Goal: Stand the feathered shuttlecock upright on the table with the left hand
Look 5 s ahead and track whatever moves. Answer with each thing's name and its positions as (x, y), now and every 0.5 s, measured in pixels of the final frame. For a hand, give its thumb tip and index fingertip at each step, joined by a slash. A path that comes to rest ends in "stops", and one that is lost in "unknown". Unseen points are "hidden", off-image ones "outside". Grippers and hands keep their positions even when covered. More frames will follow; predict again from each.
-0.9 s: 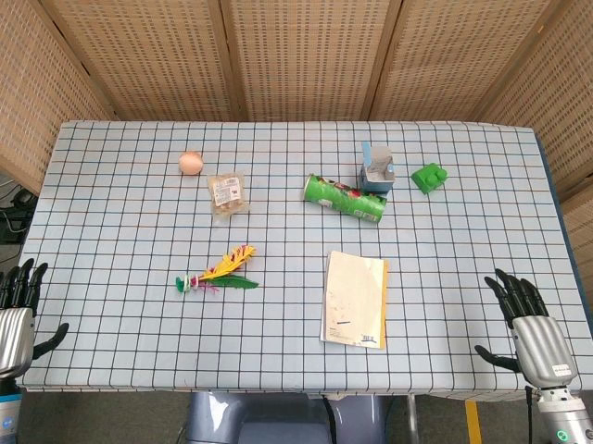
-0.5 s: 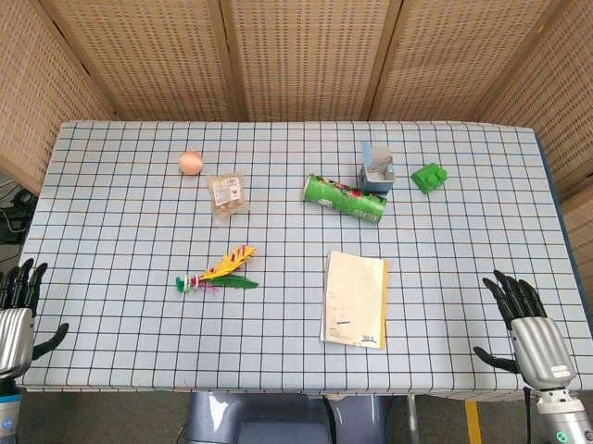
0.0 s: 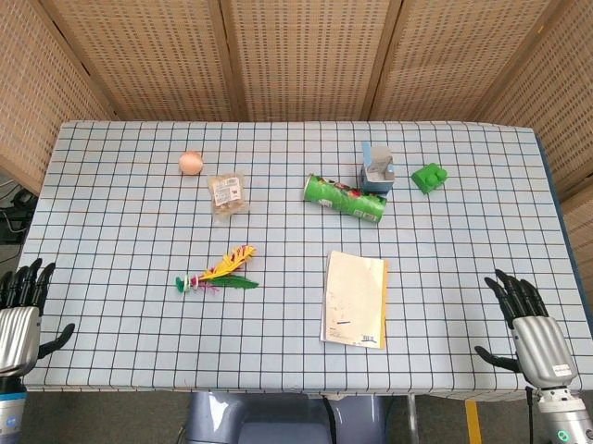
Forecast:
feathered shuttlecock: (219, 273) (219, 273) (219, 273) (219, 273) (219, 273) (219, 273) (219, 273) (219, 275) (218, 271) (227, 267) (226, 262)
left hand: (73, 325)/(54, 264) (95, 302)/(84, 239) (143, 267)/(143, 209) (192, 262)/(195, 220) (216, 264)/(220, 234) (226, 268)/(231, 245) (228, 270)/(232, 251) (229, 273)/(233, 260) (229, 275)/(232, 265) (232, 274)/(236, 262) (228, 266)/(230, 253)
right hand: (476, 347)/(485, 277) (478, 346)/(489, 276) (481, 342)/(492, 273) (483, 340)/(495, 271) (482, 340)/(496, 270) (481, 340)/(496, 270) (481, 340)/(496, 270) (484, 338)/(503, 268) (487, 336)/(508, 266) stops

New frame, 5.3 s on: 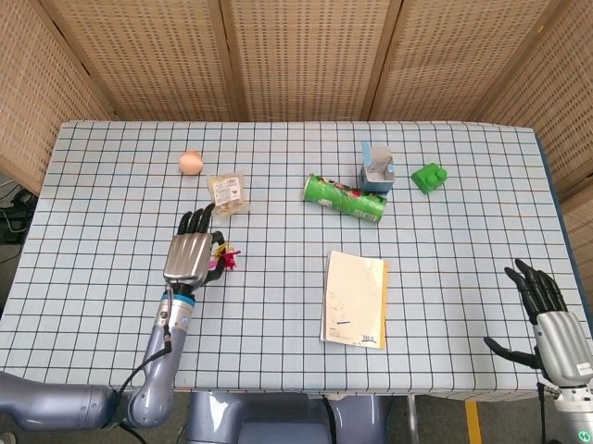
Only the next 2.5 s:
feathered shuttlecock: (221, 259) (209, 263) (205, 269) (208, 271) (209, 262) (209, 257)
left hand: (222, 260)/(221, 244) (208, 263)/(206, 248) (202, 270)/(202, 252) (202, 275)/(205, 241) (197, 268)/(194, 222) (173, 263)/(167, 212)

